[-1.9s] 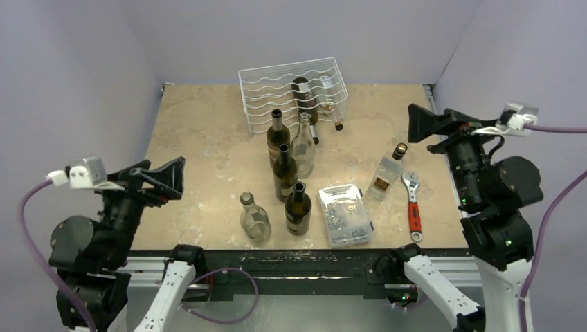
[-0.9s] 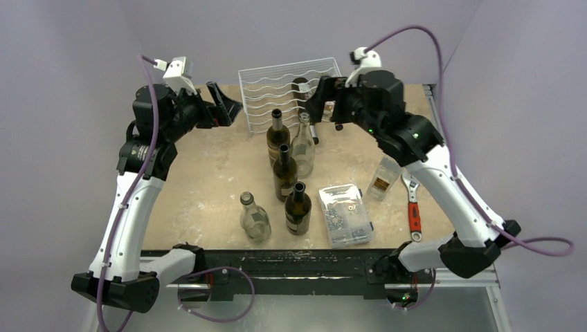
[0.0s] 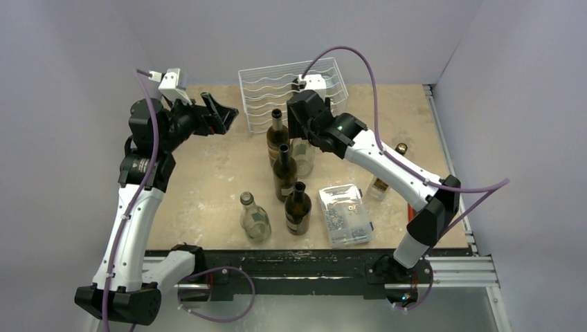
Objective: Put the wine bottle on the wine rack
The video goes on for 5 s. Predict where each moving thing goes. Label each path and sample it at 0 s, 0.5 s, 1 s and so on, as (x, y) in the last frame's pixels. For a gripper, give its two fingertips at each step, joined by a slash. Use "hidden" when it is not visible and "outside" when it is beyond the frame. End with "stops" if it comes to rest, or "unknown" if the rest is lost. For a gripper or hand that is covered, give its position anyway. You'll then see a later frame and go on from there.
clear glass wine bottle: (303, 149) (303, 149) (303, 149) (311, 153) (318, 142) (320, 116) (317, 98) (293, 73) (265, 92) (250, 79) (237, 86)
robot's left gripper: (211, 108)/(236, 109) (215, 106)/(239, 108) (217, 107)/(239, 108) (216, 106)/(238, 106) (218, 106)/(238, 106) (219, 106)/(238, 104) (216, 106)/(235, 103) (212, 105)/(230, 100) (220, 108)/(229, 97) (220, 114)/(220, 92) (228, 109)/(223, 85)
robot's right gripper: (294, 126)/(315, 124) (293, 130)/(309, 129) (298, 130)/(309, 129) (312, 127)/(323, 128) (323, 116)/(334, 118) (350, 85)/(360, 90) (339, 67)/(347, 74) (326, 43)/(331, 52) (299, 63)/(303, 72) (287, 65)/(288, 75) (274, 76)/(275, 86)

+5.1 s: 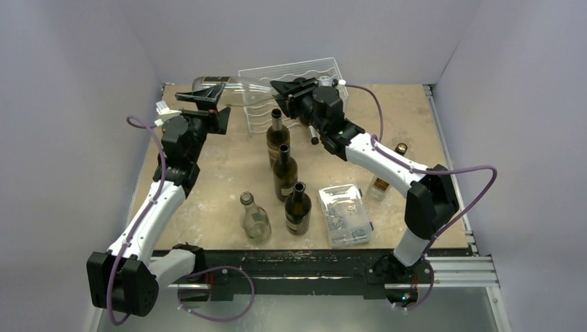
clear glass wine bottle: (233, 92) (232, 95) (231, 99) (233, 103) (238, 107) (252, 101) (260, 104) (267, 105) (270, 99) (306, 80) (318, 71)
robot's left gripper: (228, 107)/(223, 84) (230, 98)/(224, 76) (236, 97)/(230, 78) (237, 100)/(235, 81) (245, 108)/(248, 89) (266, 104)/(272, 86) (270, 106)/(280, 89) (269, 107)/(283, 87) (262, 96)/(278, 78) (218, 82)/(244, 75) (181, 93)/(219, 96)
robot's right gripper: (272, 83)/(273, 92) (266, 84)/(266, 94) (270, 96)/(271, 105) (269, 130)/(290, 126) (284, 138)/(307, 117) (278, 146)/(297, 128) (284, 148)/(293, 137) (276, 153)/(286, 145) (276, 143)/(285, 137) (304, 118)/(313, 118) (314, 103)/(327, 102)

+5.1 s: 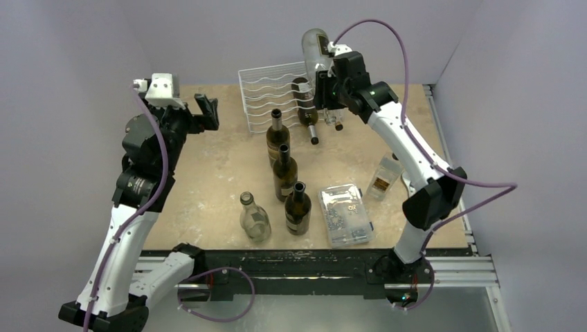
clear glass wine bottle: (320, 69) (322, 67) (328, 70) (327, 73) (330, 76) (326, 79) (325, 80) (326, 82) stops
robot's left gripper: (179, 97)/(215, 98) (174, 101)/(209, 100) (179, 100)/(213, 101) (180, 101)/(213, 101) (185, 102)/(217, 102) (187, 103)/(219, 103) (189, 103)/(220, 103) (189, 103)/(220, 103) (190, 104)/(221, 103) (191, 104)/(222, 103) (196, 104)/(226, 103)
robot's right gripper: (315, 101)/(328, 100) (319, 93)/(332, 91) (328, 95)/(339, 93) (325, 96)/(337, 93) (330, 103)/(342, 100) (326, 105)/(338, 102) (326, 108)/(337, 105) (326, 109)/(338, 106) (325, 97)/(344, 92) (324, 93)/(345, 87) (301, 94)/(325, 89)

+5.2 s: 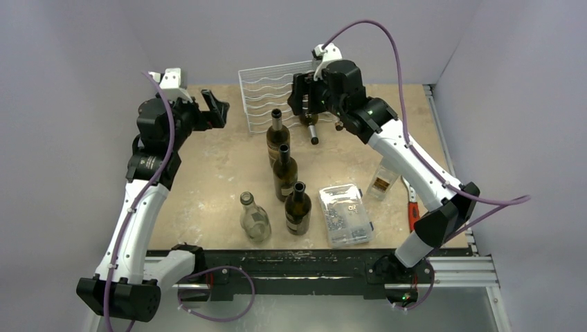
dark wine bottle with tan label: (279, 141) (279, 141) (279, 141) (279, 141) (279, 141) (276, 141) (272, 140) (271, 127) (260, 113) (250, 95) (238, 89)
robot's left gripper: (198, 104)/(227, 103) (204, 104)/(232, 104) (205, 104)/(233, 104) (203, 105)/(231, 105) (203, 105)/(232, 105) (203, 106)/(232, 105) (203, 105)/(231, 105) (202, 105)/(230, 105) (201, 105)/(229, 104) (197, 105)/(224, 100) (210, 102)/(227, 93)
robot's right gripper: (289, 100)/(312, 95) (259, 124)/(283, 116) (267, 126)/(290, 120) (272, 125)/(290, 120) (274, 123)/(282, 121) (272, 122)/(280, 120) (272, 117)/(280, 116) (292, 102)/(298, 105) (290, 98)/(294, 103) (287, 88)/(288, 93) (281, 88)/(279, 93)

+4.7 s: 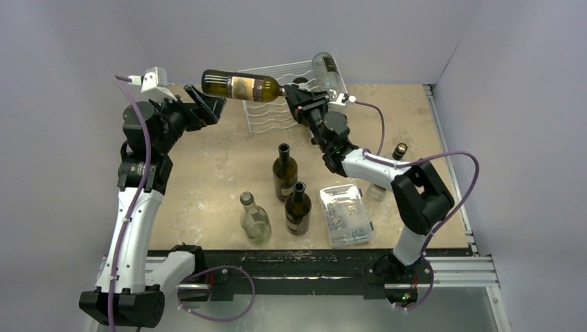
dark wine bottle with tan label: (246, 87) (232, 91) (229, 91) (225, 94) (225, 96) (228, 98) (230, 101) (231, 101) (235, 103) stops
robot's left gripper: (199, 104)/(224, 98) (215, 104)/(226, 92) (216, 94)/(219, 85) (215, 91)/(215, 82) (217, 90)/(216, 83) (222, 93)/(218, 85) (226, 97)/(222, 87) (226, 97)/(221, 88) (228, 99)/(225, 89) stops
robot's right gripper: (286, 86)/(286, 91) (273, 92)/(271, 96) (269, 92)/(267, 97) (266, 94)/(264, 99) (264, 96)/(263, 101) (267, 98)/(266, 104) (270, 107)/(277, 117) (283, 126)/(302, 128) (274, 106)/(297, 88) (258, 130)/(272, 107) (263, 128)/(274, 109)

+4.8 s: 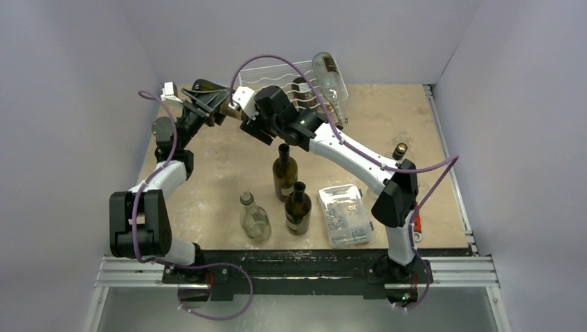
dark wine bottle with tan label: (237, 105) (237, 105) (239, 106) (243, 105) (263, 90) (277, 86) (289, 84) (302, 82) (304, 85) stops
robot's right gripper: (262, 130)/(275, 110) (268, 127)/(272, 120) (268, 129)/(273, 121) (272, 130)/(277, 123) (285, 121)/(292, 115) (313, 107)/(321, 104) (309, 116)/(316, 114) (309, 115)/(316, 114) (306, 118)/(314, 117) stops

